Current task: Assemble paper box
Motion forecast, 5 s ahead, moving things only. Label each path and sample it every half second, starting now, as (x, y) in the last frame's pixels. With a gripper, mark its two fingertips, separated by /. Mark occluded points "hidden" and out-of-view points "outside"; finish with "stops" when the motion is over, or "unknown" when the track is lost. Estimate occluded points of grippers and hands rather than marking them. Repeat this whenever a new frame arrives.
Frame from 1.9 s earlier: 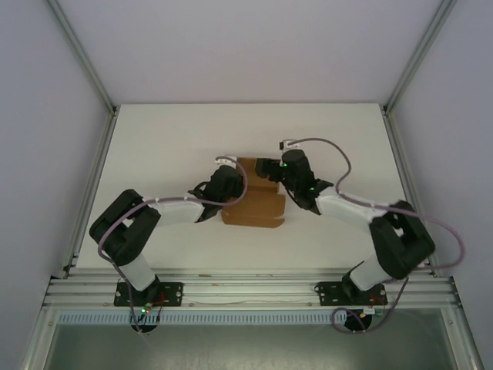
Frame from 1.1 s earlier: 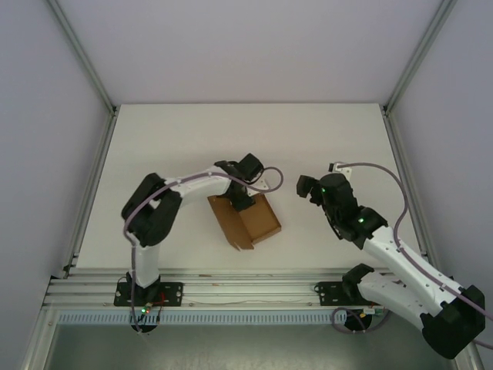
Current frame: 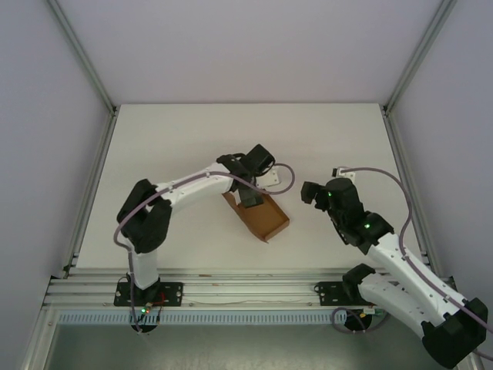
brown cardboard box: (258, 215) (258, 215) (257, 212) (253, 199) (250, 185) (249, 185) (249, 183) (248, 182) (248, 178) (247, 175) (244, 175)
left gripper: (248, 206)/(255, 204) (224, 168)/(227, 163) (198, 184)/(197, 177) (196, 177)/(196, 170) (195, 171)/(194, 164) (211, 175)/(213, 168) (220, 176)/(223, 170) (220, 175)/(224, 169) (224, 172)/(227, 167) (227, 170)/(230, 165) (225, 179)/(227, 175)
right gripper: (303, 197)/(306, 190) (283, 201)/(282, 195) (263, 195)/(268, 195) (262, 195)/(267, 193) (262, 195)/(266, 190) (262, 180)/(263, 174) (266, 169)/(264, 162) (267, 170)/(264, 164) (266, 168)/(264, 162) (264, 167)/(264, 161) (260, 179)/(260, 173)

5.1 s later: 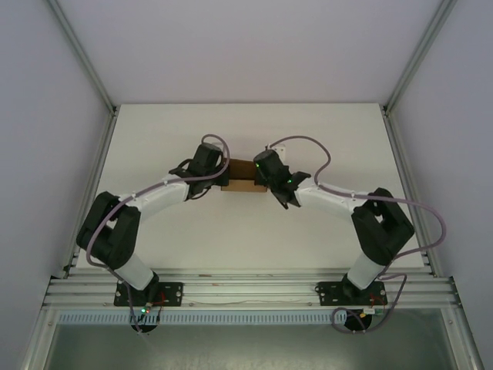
brown cardboard box: (243, 176) (235, 190) (236, 189) (237, 189) (239, 186) (239, 182) (239, 182) (237, 177) (253, 183) stops
left gripper: (224, 182)/(226, 177) (230, 187)/(231, 181) (228, 186)/(228, 180) (226, 185)/(225, 178) (223, 183)/(222, 177) (220, 182)/(220, 177) (220, 182)/(220, 177) (223, 173)/(222, 168) (242, 196)/(233, 174) (238, 197)/(230, 173) (237, 200)/(230, 176)
right gripper: (259, 182)/(259, 176) (254, 201)/(254, 194) (254, 207)/(261, 196) (254, 212)/(268, 197) (257, 195)/(264, 184) (257, 181)/(258, 174) (250, 178)/(250, 171) (257, 180)/(248, 167) (276, 189)/(265, 170) (272, 189)/(264, 170) (280, 177)/(277, 161)

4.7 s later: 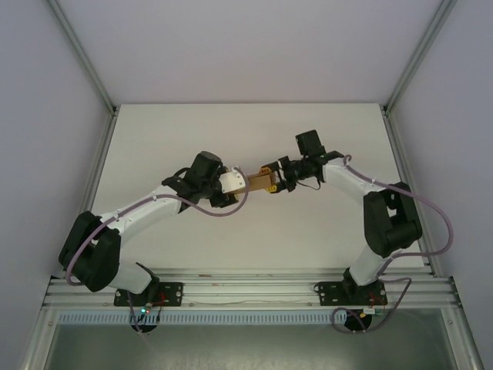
brown cardboard box: (253, 184) (255, 188) (257, 192) stops
left gripper: (236, 198)/(229, 173) (237, 201)/(230, 179) (237, 205)/(232, 185) (237, 209)/(234, 193) (238, 207)/(234, 193) (238, 207)/(234, 193) (239, 206)/(236, 193) (241, 205)/(237, 192) (242, 203)/(241, 193) (241, 202)/(244, 193) (231, 195)/(237, 188)
right gripper: (271, 190)/(264, 170) (287, 169)/(285, 155) (300, 153)/(303, 144) (287, 185)/(284, 178) (283, 190)/(279, 183) (285, 190)/(281, 183) (283, 192)/(281, 184) (280, 194)/(280, 187) (278, 197)/(279, 190) stops

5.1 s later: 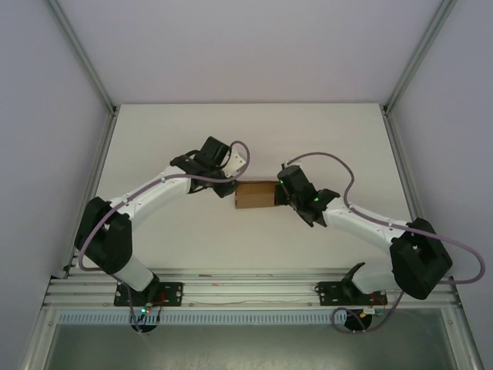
left gripper: (230, 194)/(235, 187) (230, 192)/(235, 185) (233, 186)/(235, 179) (234, 184)/(235, 178) (233, 187)/(235, 181) (234, 189)/(235, 182) (235, 189)/(236, 183) (235, 187)/(236, 181) (235, 184)/(235, 178) (226, 178)/(226, 170) (212, 168)/(210, 158)
right gripper: (277, 200)/(277, 193) (275, 200)/(275, 193) (273, 200)/(273, 193) (271, 200)/(271, 193) (272, 200)/(272, 193) (272, 195)/(271, 188) (276, 191)/(275, 183) (278, 190)/(278, 183) (278, 192)/(278, 185) (272, 195)/(274, 186) (262, 201)/(267, 189)

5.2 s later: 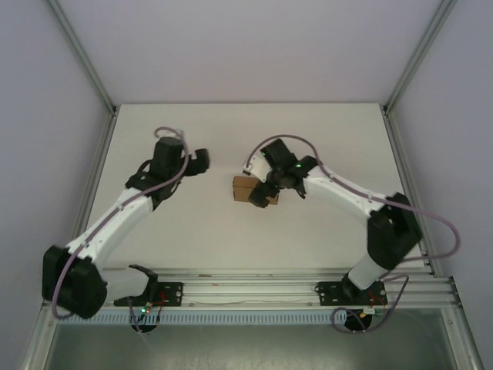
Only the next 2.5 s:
brown cardboard box: (256, 190) (257, 185) (268, 180) stops
left gripper: (206, 164)/(204, 153) (119, 185)/(163, 171) (123, 178)/(167, 168) (129, 185)/(169, 177) (135, 181)/(171, 175) (135, 176)/(172, 169)
right gripper: (258, 203)/(264, 190) (258, 193)/(264, 178) (254, 179)/(278, 169) (300, 183)/(339, 170) (328, 178)/(367, 186) (334, 168)/(371, 179)

